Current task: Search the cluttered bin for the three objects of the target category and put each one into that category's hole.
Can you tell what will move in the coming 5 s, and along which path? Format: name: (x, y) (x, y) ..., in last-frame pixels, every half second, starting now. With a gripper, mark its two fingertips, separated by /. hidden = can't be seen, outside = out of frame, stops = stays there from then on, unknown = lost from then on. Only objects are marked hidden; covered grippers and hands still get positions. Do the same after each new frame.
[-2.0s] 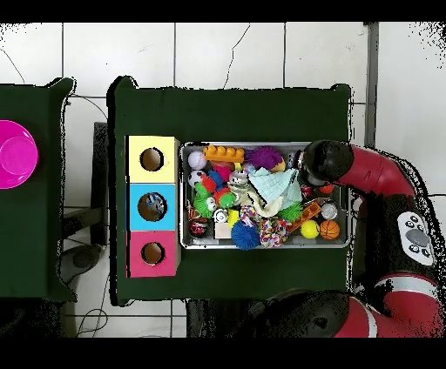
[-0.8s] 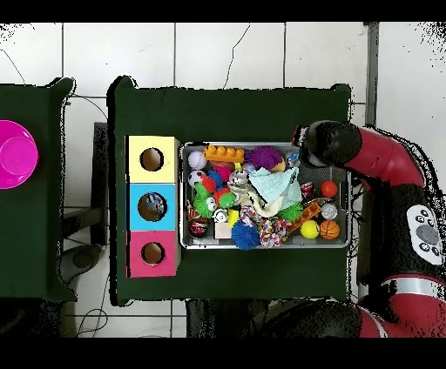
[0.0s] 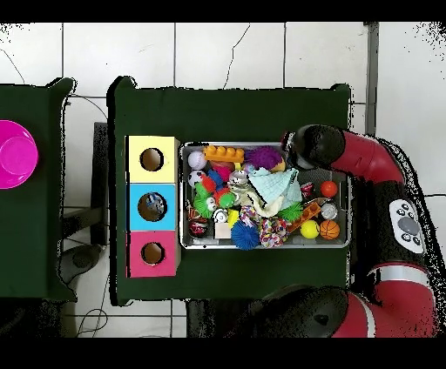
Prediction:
gripper: (289, 143)/(302, 145) (284, 140)/(297, 143) (278, 144)/(291, 146) (279, 148)/(292, 151) (285, 146)/(298, 148) (288, 144)/(301, 146) (289, 146)/(302, 148) (289, 147)/(302, 149) (284, 166)/(297, 168) (296, 155)/(309, 156) (301, 154)/(314, 154)

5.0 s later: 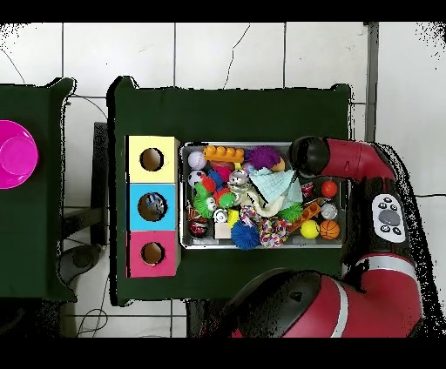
crushed blue and silver can: hidden hidden hidden hidden hidden (318, 187) hidden (207, 152) (195, 155) (183, 163) (169, 172)
gripper: (301, 154)/(314, 154) (300, 156)/(313, 156) (305, 164)/(308, 164) (310, 161)/(310, 161) (314, 171)/(314, 171) (318, 173)/(318, 173) (290, 150)/(290, 150) (220, 140)/(220, 140) (184, 140)/(184, 140) (180, 151)/(180, 151) (165, 162)/(165, 162)

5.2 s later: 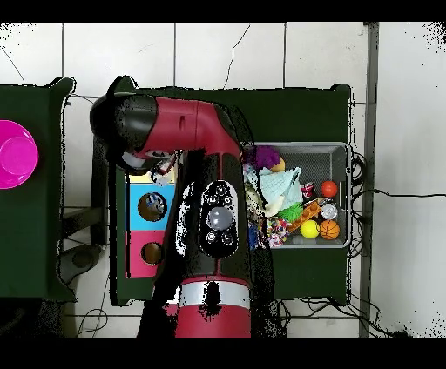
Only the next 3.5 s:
crushed blue and silver can: (161, 175) (157, 191) (154, 203) (148, 205) (147, 205) (150, 207) stops
gripper: (158, 166)/(158, 166) (154, 182)/(154, 182) (153, 195)/(153, 195) (143, 197)/(143, 197) (146, 195)/(146, 195) (141, 192)/(154, 198) (145, 191)/(158, 198) (156, 179)/(169, 185)

